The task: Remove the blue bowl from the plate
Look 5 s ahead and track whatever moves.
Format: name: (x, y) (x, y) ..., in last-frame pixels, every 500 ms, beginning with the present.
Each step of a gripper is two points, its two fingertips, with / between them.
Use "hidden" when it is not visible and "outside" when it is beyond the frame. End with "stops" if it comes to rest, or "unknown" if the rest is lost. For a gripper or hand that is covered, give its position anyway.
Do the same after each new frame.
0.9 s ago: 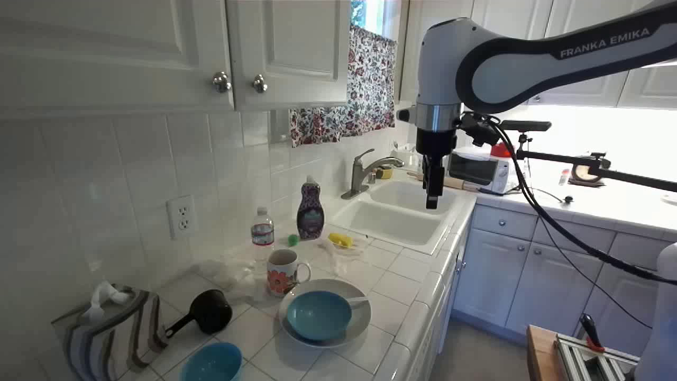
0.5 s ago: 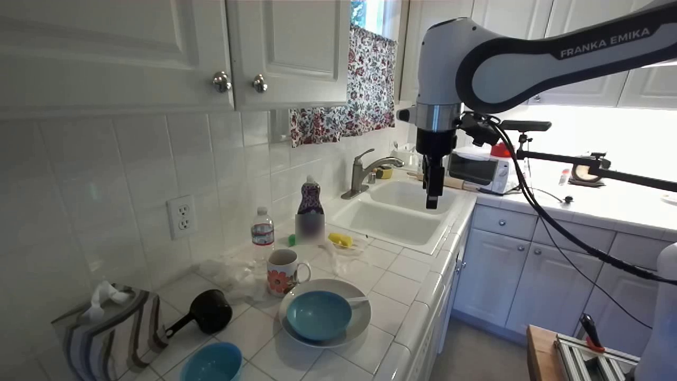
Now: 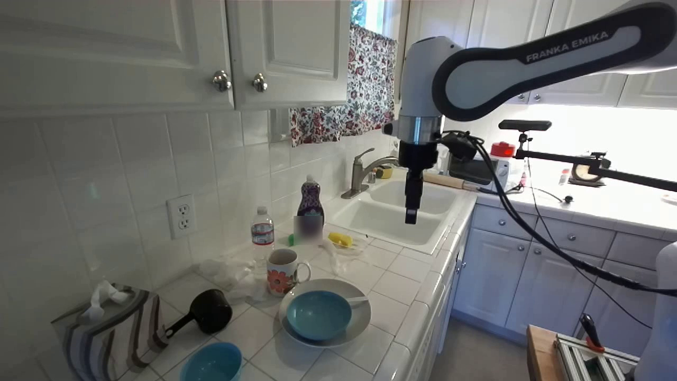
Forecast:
gripper: (413, 206)/(411, 221) (383, 230)/(373, 241) (373, 256)/(361, 268) (362, 273)/(348, 287) (352, 280)/(339, 293) (339, 281)/(326, 293) (331, 284)/(318, 296) (335, 281)/(322, 291) (336, 288)/(327, 294) (334, 292)/(329, 295) (330, 291)/(329, 291)

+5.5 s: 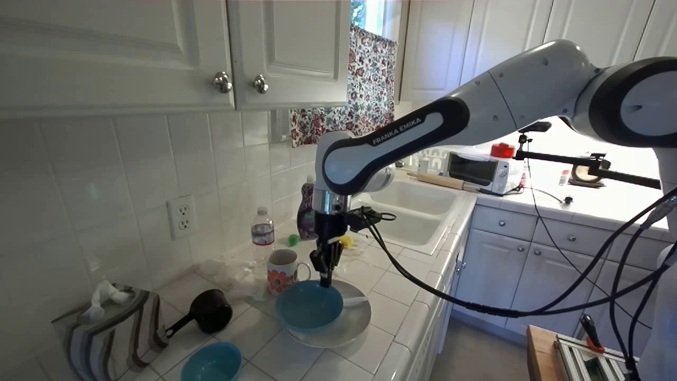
blue bowl: (309, 306) (319, 311) (325, 331) (322, 340) (311, 355) (301, 369) (290, 378) (282, 380) stops
gripper: (327, 285)/(326, 286) (334, 285)/(333, 285) (333, 302)/(333, 303) (333, 305)/(332, 305) (330, 314)/(330, 315) (314, 339)/(313, 340) (297, 357)/(296, 358) (288, 364)/(288, 366) (285, 363)/(283, 371) (291, 350)/(283, 377) (310, 316)/(296, 348)

